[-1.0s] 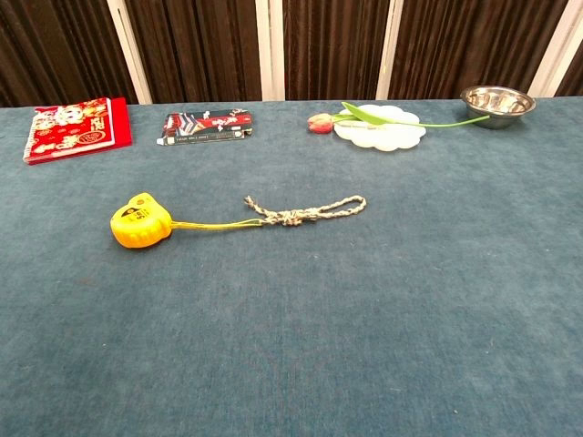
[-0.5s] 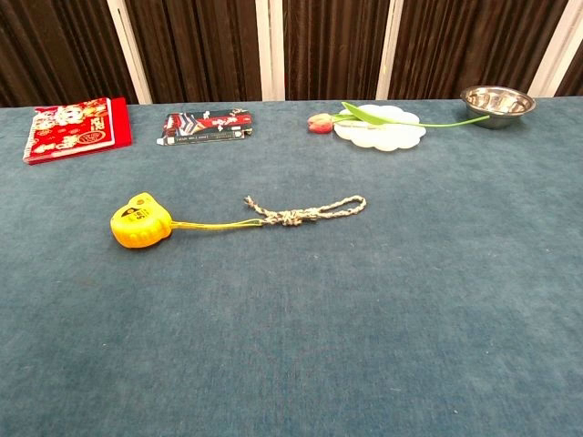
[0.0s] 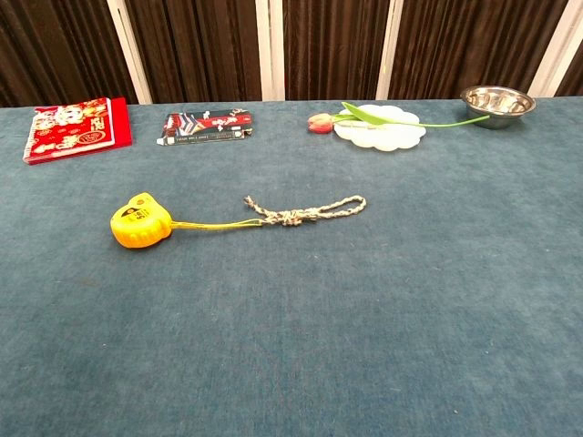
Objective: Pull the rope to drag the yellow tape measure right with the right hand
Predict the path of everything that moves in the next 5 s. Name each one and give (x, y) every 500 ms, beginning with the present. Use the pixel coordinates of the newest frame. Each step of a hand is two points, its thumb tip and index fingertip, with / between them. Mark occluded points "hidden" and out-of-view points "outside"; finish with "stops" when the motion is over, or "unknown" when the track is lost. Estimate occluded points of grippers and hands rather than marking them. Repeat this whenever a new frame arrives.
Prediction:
yellow tape measure: (141, 221) (141, 221) (141, 221) (141, 221) (141, 221) (141, 221) (141, 221) (141, 221) (141, 221) (170, 228) (242, 233)
knotted beige rope: (305, 214) (305, 214) (305, 214) (305, 214) (305, 214) (305, 214) (306, 215) (307, 215) (310, 207) (343, 195) (405, 173)
right robot hand: outside outside (461, 167)/(439, 138) (386, 193)/(370, 170) (353, 208)/(342, 189) (349, 218)/(344, 204) (350, 220)/(350, 212) (350, 222)/(352, 216) (356, 206)/(359, 200) (393, 188)/(395, 181) (458, 157)/(462, 151)

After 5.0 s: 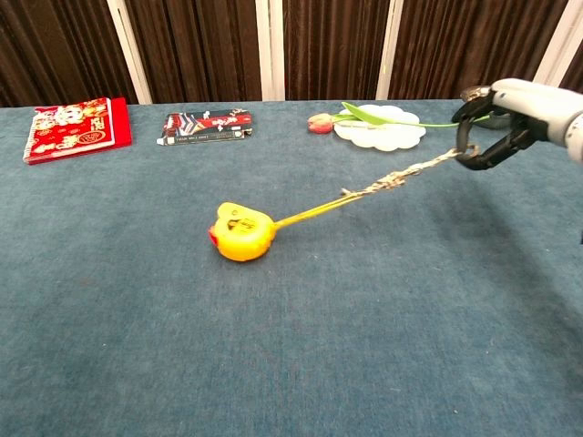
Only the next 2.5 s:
yellow tape measure: (242, 233) (319, 232) (420, 228) (479, 225) (484, 225) (484, 225)
knotted beige rope: (405, 173) (479, 160) (552, 151) (575, 163) (574, 198) (574, 206)
right robot hand: (458, 157)/(462, 151) (531, 138)/(536, 131) outside outside outside outside

